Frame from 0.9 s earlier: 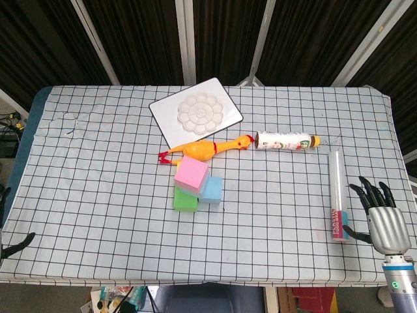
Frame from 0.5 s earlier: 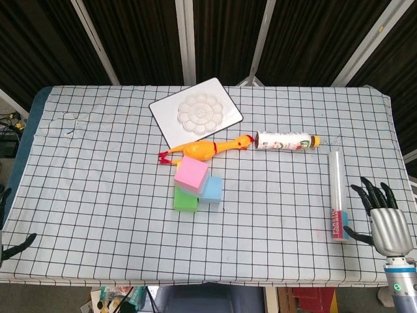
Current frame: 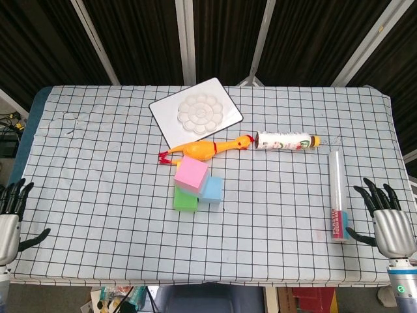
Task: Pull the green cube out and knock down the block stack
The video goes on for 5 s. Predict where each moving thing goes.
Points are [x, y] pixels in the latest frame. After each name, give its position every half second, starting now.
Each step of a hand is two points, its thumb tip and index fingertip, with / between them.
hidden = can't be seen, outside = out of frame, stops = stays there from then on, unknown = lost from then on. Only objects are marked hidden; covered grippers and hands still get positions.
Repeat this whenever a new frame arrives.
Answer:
green cube: [186, 198] [186, 198] [186, 198] [186, 198] [184, 195] [175, 185] [154, 173] [124, 181] stops
pink cube: [192, 174] [192, 174] [192, 174] [194, 173] [206, 168] [211, 171] [214, 172] stops
blue cube: [193, 181] [193, 181] [193, 181] [195, 180] [207, 176] [212, 179] stops
blue cube: [210, 190] [210, 190] [210, 190] [212, 190] [221, 191] [225, 193] stops
yellow cube: [188, 175] [188, 175] [188, 175] [188, 175] hidden hidden [209, 176] stops
left robot hand: [49, 230]/[33, 183] [85, 221]/[87, 173] [122, 220]/[131, 175] [155, 219]/[167, 178] [175, 211]/[185, 172] [167, 198]/[176, 166] [147, 185]/[156, 158] [117, 193]/[126, 164] [115, 204]/[125, 162] [152, 196]/[160, 153] [183, 193]/[190, 150]

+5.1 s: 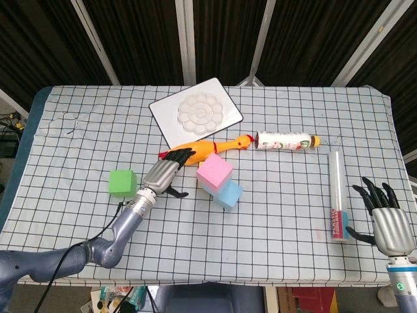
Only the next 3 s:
pink cube: [214, 172] [214, 172] [216, 171] [220, 224] [220, 231] stops
blue cube: [215, 180] [215, 180] [216, 179] [207, 199] [199, 210] stops
left robot hand: [188, 194]/[195, 152] [201, 192]/[207, 151] [204, 186]/[211, 147] [200, 177]/[208, 147] [184, 169]/[192, 137] [170, 193]/[186, 152] [86, 211]/[84, 168]

